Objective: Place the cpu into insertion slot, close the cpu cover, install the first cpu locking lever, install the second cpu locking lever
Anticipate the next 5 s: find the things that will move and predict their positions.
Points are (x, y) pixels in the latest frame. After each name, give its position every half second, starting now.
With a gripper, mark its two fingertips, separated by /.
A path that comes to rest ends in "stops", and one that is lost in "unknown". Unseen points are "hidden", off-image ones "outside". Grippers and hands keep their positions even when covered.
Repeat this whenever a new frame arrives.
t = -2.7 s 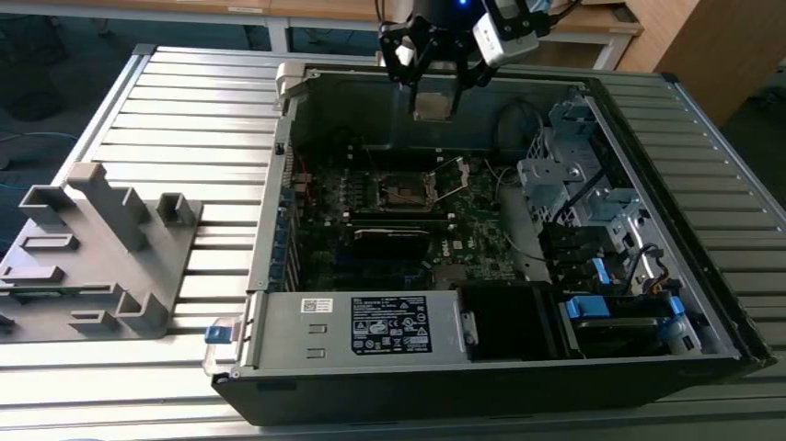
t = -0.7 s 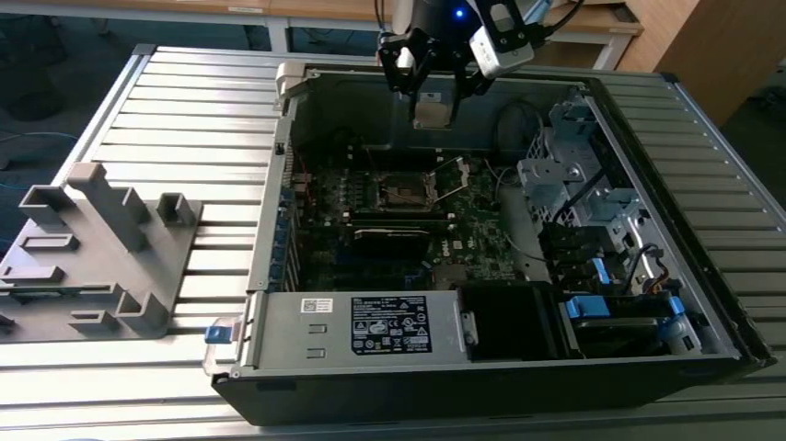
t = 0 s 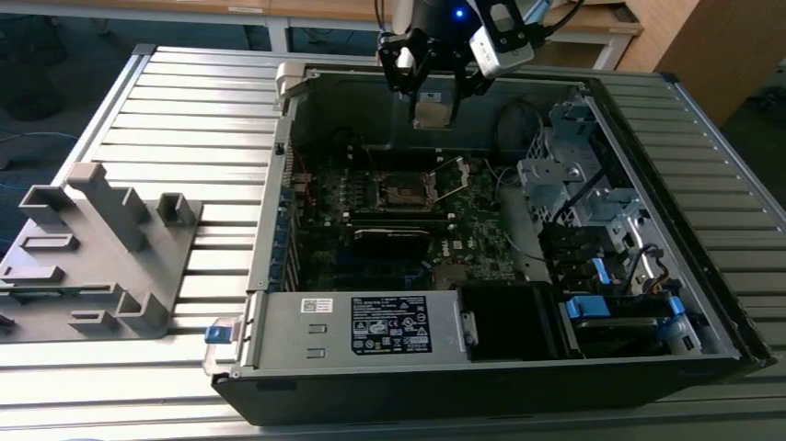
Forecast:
square silver CPU: (432, 115) (432, 120) (430, 125) (428, 131) (427, 136) (426, 140) (426, 143) (425, 147) (425, 149) stops
gripper: (448, 120)/(414, 120) (447, 124)/(414, 124) (446, 129)/(413, 129) (445, 134)/(412, 134) (444, 139)/(412, 139) (443, 144)/(411, 144) (442, 148)/(410, 149) (442, 149)/(410, 149) (442, 149)/(410, 149) (441, 153)/(410, 153) (440, 156)/(410, 156)

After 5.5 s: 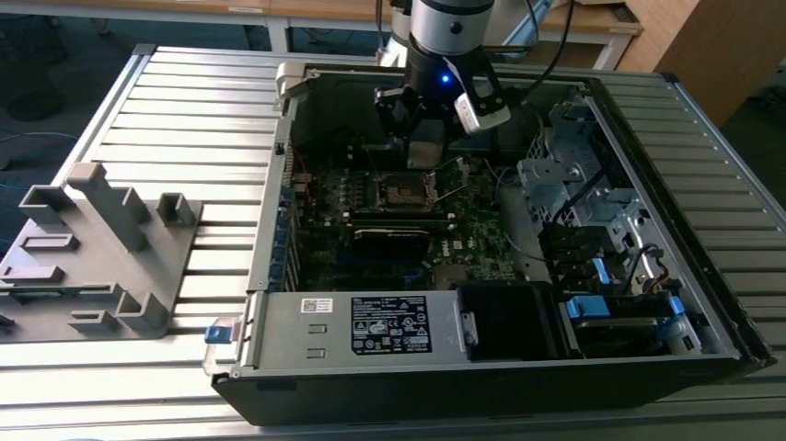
square silver CPU: (424, 154) (424, 156) (424, 156) (424, 156) (423, 156) (423, 157) (422, 157) (421, 161) (419, 164) (418, 167) (417, 170)
gripper: (440, 156)/(410, 157) (440, 157)/(410, 157) (440, 157)/(410, 157) (440, 157)/(409, 157) (439, 157)/(409, 158) (439, 158)/(409, 158) (439, 158)/(408, 159) (437, 161)/(407, 161) (435, 165)/(405, 166) (433, 168)/(403, 169) (430, 172)/(401, 173)

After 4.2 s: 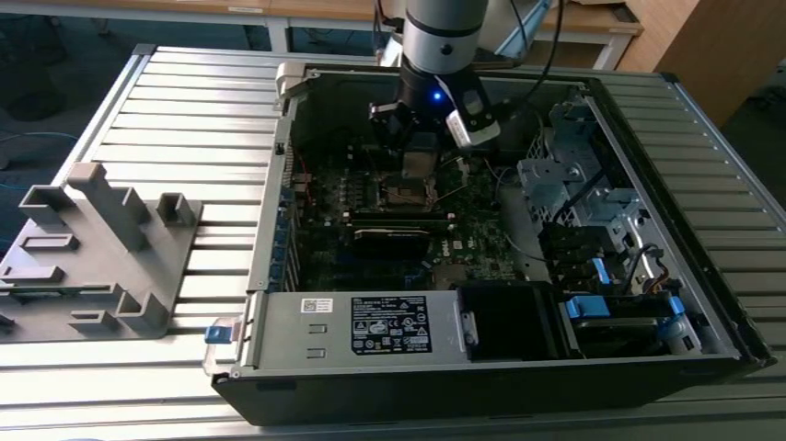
gripper: (434, 166)/(405, 167) (431, 170)/(401, 171) (430, 173)/(401, 174) (431, 177)/(401, 175) (431, 179)/(402, 176) stops

